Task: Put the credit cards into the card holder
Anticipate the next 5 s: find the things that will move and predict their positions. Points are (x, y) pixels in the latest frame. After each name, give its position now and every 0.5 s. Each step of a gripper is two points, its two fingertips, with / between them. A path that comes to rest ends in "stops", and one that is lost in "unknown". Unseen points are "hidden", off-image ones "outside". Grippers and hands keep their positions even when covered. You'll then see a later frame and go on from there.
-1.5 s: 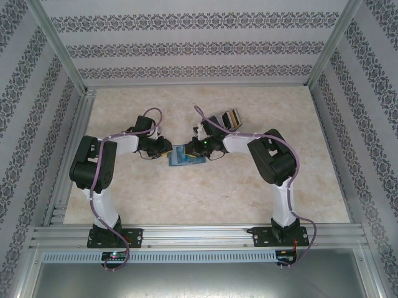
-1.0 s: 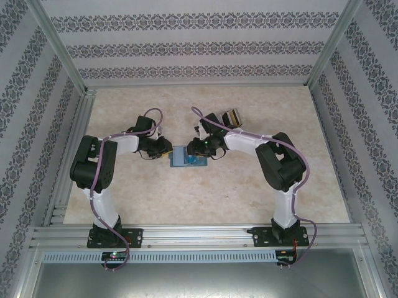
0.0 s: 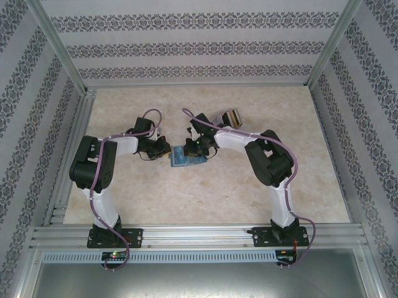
blue credit card: (185, 155) (184, 155) (182, 155) (182, 156) (192, 157) (197, 155) stops
robot's left gripper: (171, 152)/(171, 152) (167, 152)/(173, 149) (173, 130)/(177, 128) (174, 148)/(176, 147) (181, 165)/(183, 165) (185, 158)/(190, 156) (192, 129)/(198, 127) (199, 128)/(205, 126) stops
robot's right gripper: (185, 155)/(186, 155) (192, 155)/(197, 155) (199, 168)/(202, 168) (198, 151)/(201, 151) (186, 142)/(189, 142) (204, 121)/(211, 121) (231, 115)/(243, 116) (232, 119)/(244, 119) (233, 119)/(245, 119) (238, 119)/(250, 118) (240, 117)/(250, 116)

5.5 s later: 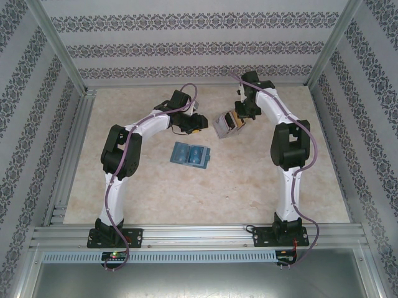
orange credit card with black stripe: (238, 118) (238, 116) (229, 125) (203, 144) (193, 149) (192, 153) (193, 154) (190, 154) (189, 153) (186, 150) (183, 151)
robot's left gripper: (201, 130)/(207, 127) (200, 130)/(207, 128) (195, 132)/(201, 130) (178, 139)/(185, 136) (174, 143)/(181, 141) (171, 148)/(178, 146) (171, 149)/(177, 146) (172, 149)/(177, 147) (173, 150)/(175, 149) stops
robot's right gripper: (242, 117)/(244, 117) (241, 111)/(242, 111) (236, 122)/(236, 123) (203, 146)/(203, 146) (196, 150)/(196, 150) (195, 152)/(196, 152) (197, 155)/(197, 155) (195, 156)/(195, 156) (194, 154)/(195, 154) (189, 153)/(190, 153) (187, 154)/(188, 155)

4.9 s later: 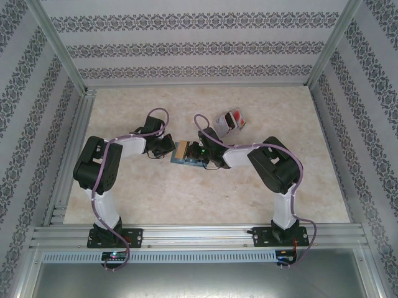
blue card holder wallet: (190, 155) (190, 157) (190, 158) (189, 161) (188, 162) (187, 162) (189, 162) (194, 161) (198, 161) stops
blue credit card: (197, 156) (196, 158) (196, 160) (195, 163) (193, 165) (193, 165) (195, 165) (199, 163) (204, 160) stops
orange credit card with black stripe: (183, 150) (183, 152) (184, 154) (187, 157) (186, 158) (183, 158) (184, 158) (187, 159) (191, 160) stops
robot's left gripper: (174, 149)/(175, 149) (176, 149)/(177, 149) (177, 149)/(177, 149) (177, 150)/(178, 150) (178, 150)/(178, 150) (177, 150)/(178, 150) (178, 150)/(178, 150) (178, 158)/(178, 158) (178, 165)/(179, 164) (183, 154)/(184, 154) (198, 153)/(198, 153)
robot's right gripper: (187, 153)/(187, 154) (190, 158)/(190, 158) (187, 158)/(188, 158) (191, 161)/(192, 162) (188, 163)/(188, 163) (183, 160)/(186, 162) (185, 162)/(194, 166) (199, 158)/(208, 162) (205, 162)/(213, 165) (210, 151)/(218, 153) (206, 155)/(214, 158)

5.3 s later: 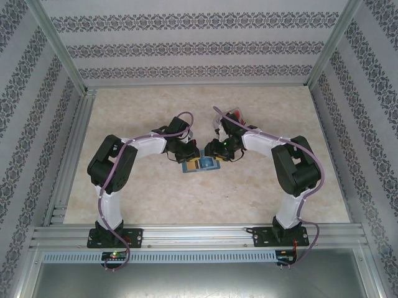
blue credit card: (206, 160) (206, 160) (206, 160) (204, 160) (202, 160) (198, 160) (194, 160) stops
robot's left gripper: (199, 158)/(199, 158) (199, 160)/(199, 159) (199, 159)/(199, 159) (199, 159)/(199, 159) (199, 159)/(199, 159) (197, 159)/(197, 159) (183, 162)/(183, 162) (168, 153)/(169, 152) (158, 152)/(161, 151) (155, 151)/(158, 150) (154, 151)/(158, 149)
robot's right gripper: (206, 156)/(214, 158) (205, 157)/(213, 160) (202, 154)/(210, 157) (201, 154)/(209, 156) (199, 151)/(204, 153) (199, 152)/(201, 152) (189, 159)/(193, 160) (200, 148)/(205, 149) (212, 158)/(218, 159) (221, 157)/(228, 159) (225, 160)/(233, 161)

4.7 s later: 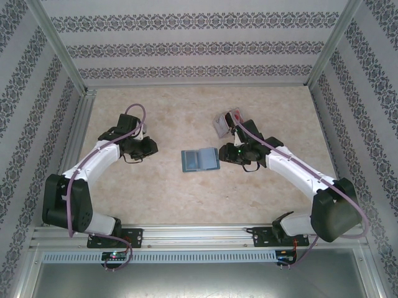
robot's left gripper: (153, 152)/(157, 150) (153, 146)/(157, 145) (149, 145)/(153, 142) (161, 134)/(165, 131) (173, 118)/(177, 115) (189, 120)/(194, 118) (187, 123)/(192, 121) stops
robot's right gripper: (221, 156)/(229, 158) (230, 160)/(238, 162) (237, 152)/(245, 154) (232, 123)/(240, 125) (237, 112)/(246, 113) (239, 117)/(248, 118) (239, 118)/(248, 118) (240, 118)/(250, 118) (241, 118)/(250, 117) (242, 117)/(251, 117) (244, 115)/(250, 114)

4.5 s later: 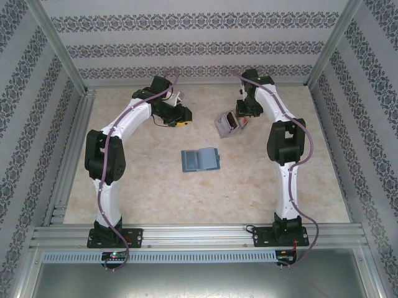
red and white credit card: (240, 118) (240, 118) (241, 118) (242, 118) (244, 118) (245, 117) (246, 117) (245, 114) (243, 111) (225, 128) (201, 151)
white card rack with cards: (231, 123) (231, 123) (231, 123) (232, 123) (234, 123) (235, 122) (236, 122) (237, 122) stops
robot's left gripper: (187, 123)/(192, 121) (187, 123)/(192, 121) (187, 123)/(192, 121) (187, 123)/(192, 121) (187, 123)/(192, 121) (187, 123)/(192, 121) (187, 123)/(192, 121) (187, 122)/(192, 120) (188, 123)/(193, 121) (187, 136)/(193, 135) (180, 154)/(186, 152)
robot's right gripper: (242, 117)/(251, 117) (244, 115)/(250, 114) (242, 115)/(251, 115) (241, 120)/(250, 119) (245, 118)/(254, 118) (247, 117)/(253, 117) (249, 116)/(252, 116) (251, 114)/(251, 114) (247, 110)/(248, 110) (217, 135)/(218, 135) (206, 152)/(206, 153)

